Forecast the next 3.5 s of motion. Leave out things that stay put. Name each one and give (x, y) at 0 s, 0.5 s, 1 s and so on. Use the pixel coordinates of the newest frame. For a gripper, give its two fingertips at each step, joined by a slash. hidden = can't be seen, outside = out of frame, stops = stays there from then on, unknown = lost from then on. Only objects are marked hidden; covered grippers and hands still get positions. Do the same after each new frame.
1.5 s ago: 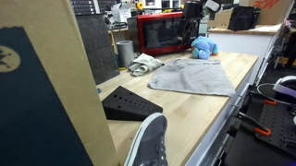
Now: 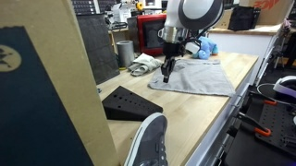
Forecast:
gray towel: (192, 77) (191, 80) (190, 82) stops
gripper: (166, 82)/(166, 82) (164, 87)/(164, 87) (163, 94)/(163, 94) (168, 92)/(167, 93) (177, 54)/(172, 55) (185, 30)/(179, 31) (199, 9)/(196, 7) (203, 1)/outside

